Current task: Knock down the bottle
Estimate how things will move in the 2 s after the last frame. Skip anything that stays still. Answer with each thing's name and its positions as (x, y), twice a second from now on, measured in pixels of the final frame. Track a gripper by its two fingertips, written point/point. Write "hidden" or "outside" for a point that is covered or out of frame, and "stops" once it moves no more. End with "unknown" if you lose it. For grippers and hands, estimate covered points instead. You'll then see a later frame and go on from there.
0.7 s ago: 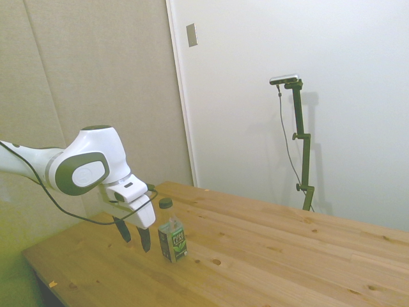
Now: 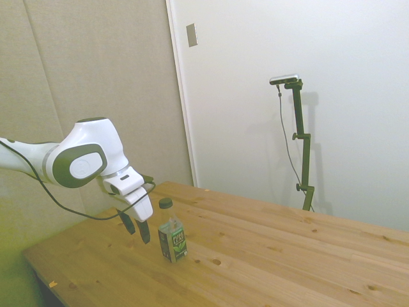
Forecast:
clear tea bottle with green label: (172, 235) (172, 235) (172, 235) (180, 230) (192, 230)
gripper: (148, 238)/(134, 228) (148, 227)/(142, 223) (157, 218)/(156, 217) (182, 204)/(182, 204) (191, 201)/(191, 201)

